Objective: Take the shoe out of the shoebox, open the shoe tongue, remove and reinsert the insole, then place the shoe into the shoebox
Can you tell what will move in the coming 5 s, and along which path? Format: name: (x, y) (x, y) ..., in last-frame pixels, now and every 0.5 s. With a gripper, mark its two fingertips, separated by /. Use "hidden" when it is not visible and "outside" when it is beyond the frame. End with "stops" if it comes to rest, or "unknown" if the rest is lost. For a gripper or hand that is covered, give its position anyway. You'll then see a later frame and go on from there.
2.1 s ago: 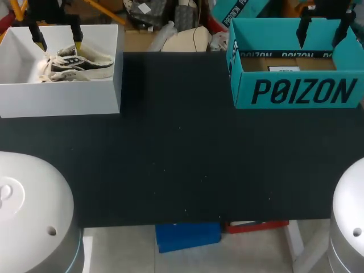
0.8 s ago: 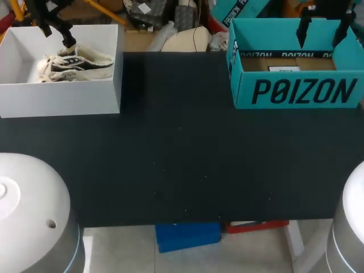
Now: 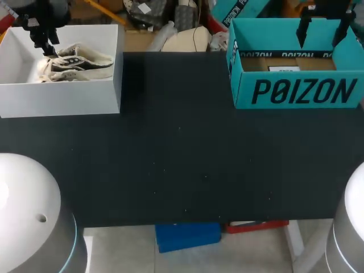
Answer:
black and white canvas sneaker: (71, 84) (71, 84) (71, 84) (71, 84) (70, 82) (69, 65) (88, 58) (121, 66) (144, 105) (158, 133) (167, 146)
robot's left gripper: (57, 43)/(56, 57) (64, 56)/(60, 65) (70, 66)/(67, 74) (77, 77)/(74, 85) (80, 82)/(78, 85) (76, 61)/(76, 61) (80, 32)/(80, 32) (128, 46)/(128, 47) (151, 92)/(151, 92) (165, 121)/(165, 121) (177, 131)/(177, 134)

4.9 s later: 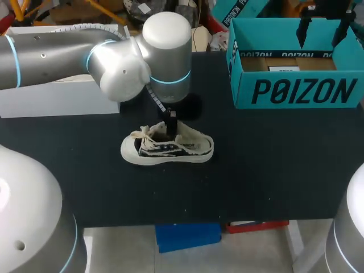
robot's left gripper: (173, 133)/(173, 134) (182, 104)/(181, 122) (139, 88)/(134, 112) (109, 86)/(103, 111) stops
robot's right gripper: (302, 46)/(331, 46) (302, 46)/(331, 46) (302, 46)/(331, 46) (302, 46)/(331, 46) (302, 46)/(331, 46) (250, 66)/(275, 61) (219, 100)/(235, 84) (203, 124)/(213, 101) (201, 134)/(212, 109) (206, 141)/(210, 117) (215, 139)/(216, 115)

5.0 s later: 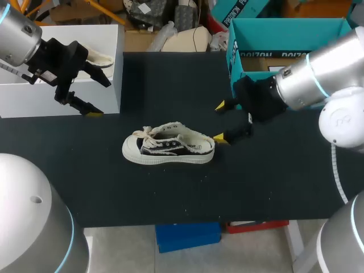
robot's left gripper: (109, 86)/(103, 112) (109, 86)/(103, 112) (109, 86)/(103, 112) (109, 86)/(103, 112) (109, 86)/(103, 112) (109, 86)/(103, 112) (116, 76)/(117, 101) (128, 83)/(131, 103) (136, 87)/(149, 102) (130, 90)/(154, 100) (145, 99)/(176, 103)
robot's right gripper: (215, 139)/(216, 115) (220, 146)/(221, 122) (215, 151)/(215, 128) (205, 154)/(207, 131) (197, 160)/(199, 138) (196, 161)/(197, 141) stops

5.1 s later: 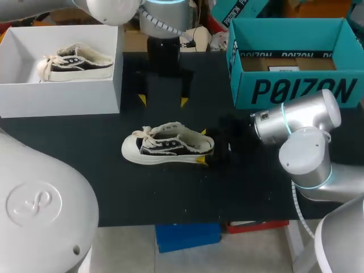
robot's left gripper: (147, 102)/(178, 104) (158, 114)/(188, 120) (162, 123)/(190, 133) (162, 131)/(189, 141) (155, 135)/(180, 144) (161, 137)/(173, 142) (168, 135)/(169, 136) (157, 127)/(157, 127) (134, 133)/(141, 134) (111, 132)/(139, 137) (100, 139)/(129, 144)

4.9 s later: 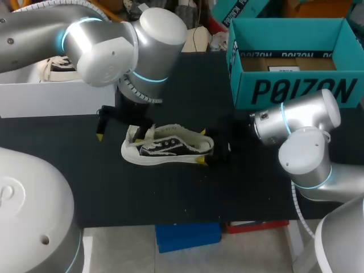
robot's left gripper: (101, 138)/(130, 142) (104, 138)/(133, 143) (135, 119)/(146, 122) (160, 123)/(160, 123) (164, 122)/(164, 122) (175, 118)/(175, 118) (176, 123)/(176, 123) (174, 126)/(174, 126) (174, 125)/(174, 125) (175, 130)/(175, 130) (178, 142)/(178, 142)

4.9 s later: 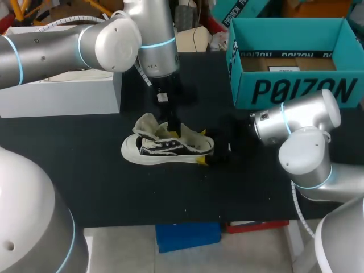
robot's left gripper: (178, 139)/(178, 139) (181, 150)/(181, 150) (181, 156)/(181, 156) (181, 156)/(181, 156) (178, 154)/(178, 154) (178, 156)/(178, 156) (179, 159)/(179, 159) (179, 159)/(179, 159) (180, 156)/(179, 160) (180, 154)/(177, 161) (176, 151)/(174, 160)

